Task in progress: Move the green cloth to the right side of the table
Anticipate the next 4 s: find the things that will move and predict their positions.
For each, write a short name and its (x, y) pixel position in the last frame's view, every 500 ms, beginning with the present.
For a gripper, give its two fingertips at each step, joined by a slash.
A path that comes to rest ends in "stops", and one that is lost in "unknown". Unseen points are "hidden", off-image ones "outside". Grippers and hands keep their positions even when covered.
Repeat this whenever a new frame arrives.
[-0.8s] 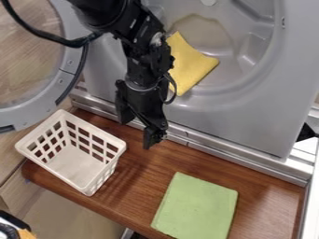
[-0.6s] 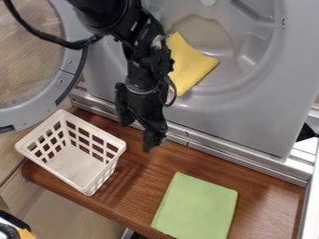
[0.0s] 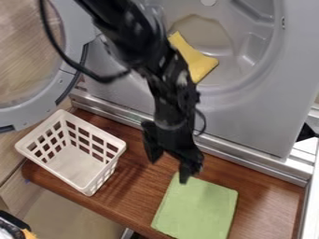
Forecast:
green cloth: (197, 210) (197, 210) (199, 210) (216, 207) (241, 204) (258, 204) (262, 206) stops
black robot gripper: (153, 162)/(183, 183) (172, 183)/(202, 203) (180, 192)/(210, 211) (199, 191)/(229, 210) (222, 189)/(254, 205) (238, 188)/(272, 204) (242, 190)/(278, 207) (251, 178)/(289, 195) (237, 159)/(274, 179)

